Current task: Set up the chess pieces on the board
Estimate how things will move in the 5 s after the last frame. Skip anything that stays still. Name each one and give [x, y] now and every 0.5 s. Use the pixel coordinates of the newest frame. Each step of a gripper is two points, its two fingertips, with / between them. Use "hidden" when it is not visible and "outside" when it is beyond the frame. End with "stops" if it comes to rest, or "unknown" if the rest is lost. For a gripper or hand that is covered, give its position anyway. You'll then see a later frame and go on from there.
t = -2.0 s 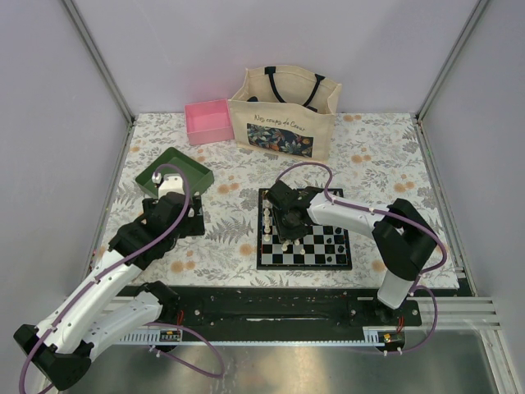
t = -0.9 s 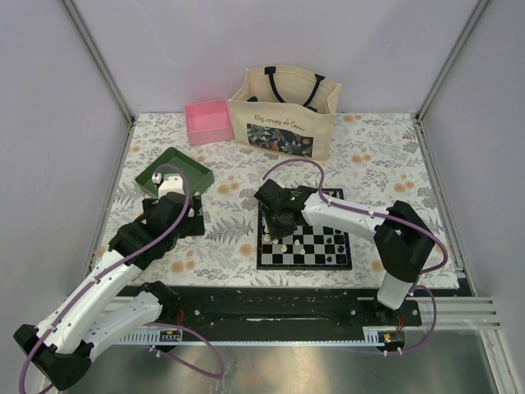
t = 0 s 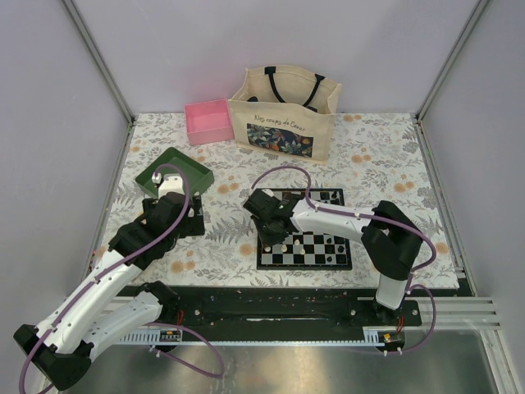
white chess rook: [284, 248] [284, 248] [284, 248] [284, 248] [284, 248] [284, 248] [281, 249] [274, 255] [269, 258] stops
robot's right gripper: [265, 245]/[269, 244] [264, 247]/[269, 245] [263, 244]/[273, 241] [275, 242]/[285, 239] [281, 244]/[289, 241] [281, 246]/[287, 244] [281, 247]/[283, 246] [274, 254]/[276, 253] [268, 255]/[270, 254] stops

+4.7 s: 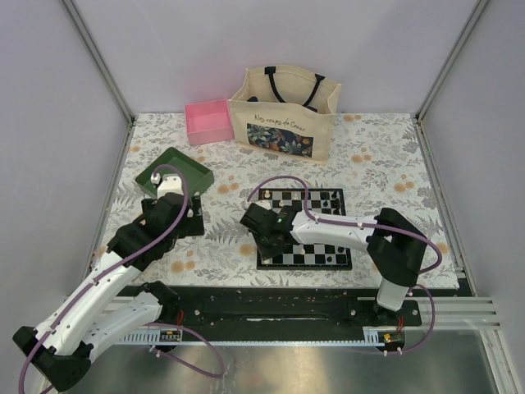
white chess pawn: [296, 196] [296, 196] [296, 196] [296, 196] hidden [296, 196] [296, 196] [296, 196] [296, 196] [294, 195] [286, 193]
robot's right gripper: [265, 257]/[268, 256] [265, 255]/[268, 254] [264, 256]/[269, 254] [270, 247]/[278, 243] [297, 222]/[306, 221] [293, 193]/[301, 192] [294, 193]/[300, 193] [293, 193]/[298, 193] [293, 194]/[298, 194] [294, 194]/[296, 194] [285, 190]/[287, 190]

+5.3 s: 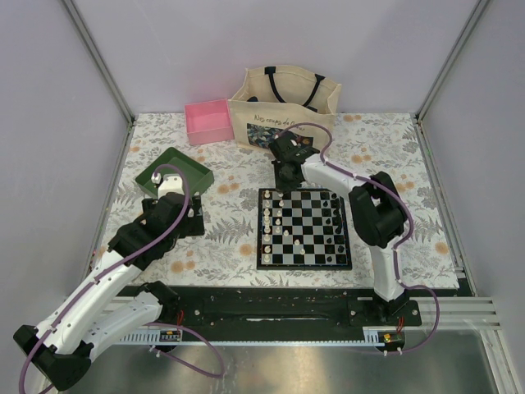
robot's right gripper: [281, 192]/[283, 192] [277, 193]/[280, 193] [274, 191]/[280, 191] [277, 190]/[285, 189] [278, 194]/[285, 193] [277, 201]/[285, 200] [279, 202]/[283, 201] [277, 205]/[280, 204] [276, 202]/[279, 202] [276, 202]/[280, 201] [279, 205]/[284, 204]

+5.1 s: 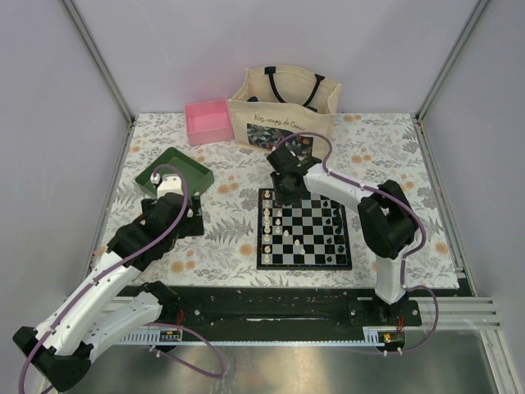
robot's right gripper: [280, 205]/[285, 204] [277, 210]/[283, 209] [278, 212]/[282, 211] [276, 210]/[279, 209] [275, 210]/[281, 209] [281, 206]/[289, 205] [288, 230]/[296, 228] [286, 233]/[293, 232] [285, 232]/[290, 231] [285, 233]/[287, 233] [277, 241]/[279, 241]

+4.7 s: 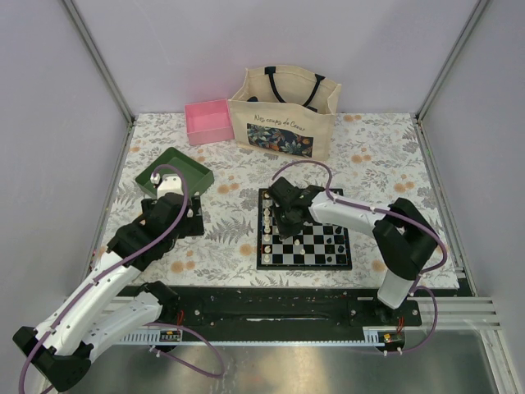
white chess pawn: [297, 242] [297, 242] [297, 242] [297, 242] [297, 242] [297, 242] [295, 243] [287, 245] [280, 247] stops
robot's right gripper: [281, 237]/[283, 237] [277, 240]/[278, 240] [278, 238]/[280, 237] [277, 239]/[282, 237] [288, 234]/[295, 232] [293, 240]/[300, 239] [295, 241]/[297, 240] [287, 245]/[289, 245] [279, 246]/[281, 245] [277, 247]/[281, 246] [280, 242]/[288, 240]

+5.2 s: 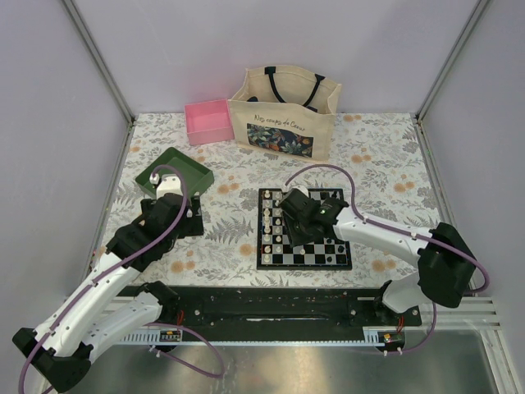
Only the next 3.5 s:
white chess pawn: [302, 250] [302, 250] [302, 250] [301, 252] [286, 254] [279, 259] stops
robot's right gripper: [291, 242]/[300, 240] [300, 252]/[309, 249] [300, 251]/[307, 249] [301, 250]/[303, 250] [285, 252]/[286, 252] [280, 257]/[281, 257] [277, 258]/[281, 256] [275, 251]/[291, 246]

